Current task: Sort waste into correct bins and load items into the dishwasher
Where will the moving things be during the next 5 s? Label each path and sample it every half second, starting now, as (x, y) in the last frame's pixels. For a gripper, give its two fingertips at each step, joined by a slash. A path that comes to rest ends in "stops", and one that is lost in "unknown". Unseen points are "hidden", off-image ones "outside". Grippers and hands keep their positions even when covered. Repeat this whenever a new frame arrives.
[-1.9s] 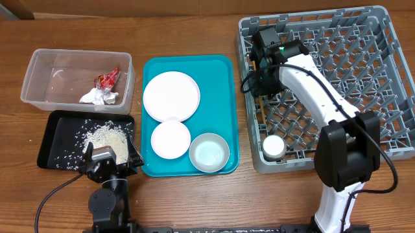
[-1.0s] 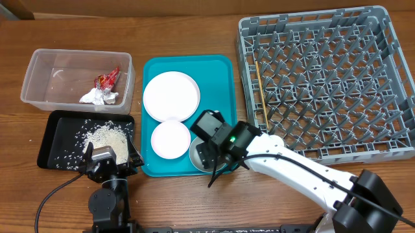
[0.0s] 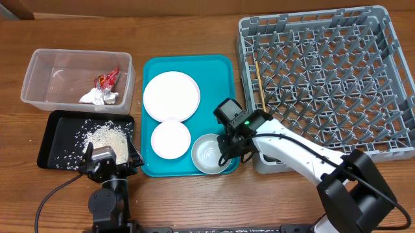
grey bowl: (211, 153) (254, 96) (281, 93) (292, 90) (293, 86) (281, 95) (271, 105) (266, 110) (266, 110) hidden hidden
small pink bowl: (171, 140) (171, 140) (171, 140) (171, 140) (171, 140) (171, 140) (171, 140) (171, 140) (171, 140) (221, 107) (279, 69)
small white cup: (274, 147) hidden (274, 147) (274, 147) (274, 147) hidden hidden hidden (267, 142) stops
robot's right gripper: (230, 150)/(230, 150) (286, 102)/(287, 102) (310, 98)/(310, 98) (307, 92)/(307, 92) (304, 90)/(304, 90) (290, 105)/(293, 104) (262, 114)/(278, 112) (197, 116)/(218, 112) (188, 138)/(201, 136) (201, 142)/(201, 142) (293, 78)/(293, 79)

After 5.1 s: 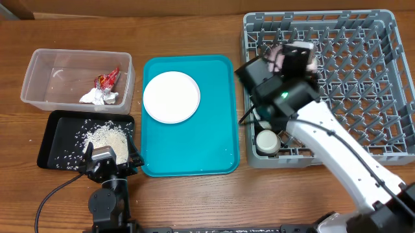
small pink bowl: (292, 61) (325, 79) (314, 80) (291, 68) (287, 66) (288, 67) (298, 72) (321, 83) (326, 83) (322, 83) (323, 89)
robot's right gripper: (315, 75)/(315, 75) (345, 86)/(345, 86) (322, 93)/(324, 93) (313, 95)/(313, 95) (305, 45)/(324, 55) (303, 74)/(314, 83) (321, 84)/(322, 84) (347, 99)/(347, 99) (342, 97)/(342, 97) (330, 96)/(331, 96) (334, 103)/(334, 104)

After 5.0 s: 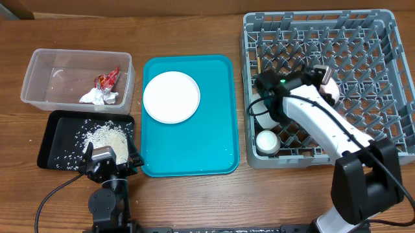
small pink bowl: (323, 89) (302, 111) (302, 117) stops
large white plate: (171, 97) (171, 97) (171, 97) (172, 100) (184, 101) (219, 59) (279, 50) (292, 54) (315, 71) stops
robot's right gripper: (334, 103)/(334, 104) (281, 92)/(303, 98) (197, 99)/(212, 101) (196, 109)/(202, 110) (210, 106)/(210, 106) (270, 54)/(271, 54) (331, 51)/(331, 51) (307, 58)/(312, 57) (283, 61)/(305, 59) (339, 61)/(353, 69) (335, 87)/(341, 95)

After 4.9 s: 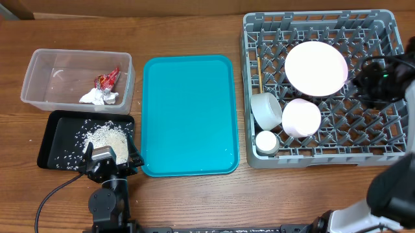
large white plate: (316, 69) (314, 71) (307, 65) (295, 52) (285, 55) (293, 50) (285, 60) (283, 66) stops
robot's right gripper: (343, 83)/(351, 94) (331, 91)/(333, 95) (348, 82)/(349, 82) (325, 62)/(325, 62) (307, 66)/(307, 66) (312, 56)/(312, 56) (297, 64)/(302, 63) (258, 66)/(296, 62) (244, 97)/(285, 85) (331, 96)/(377, 98) (304, 125)/(338, 122)

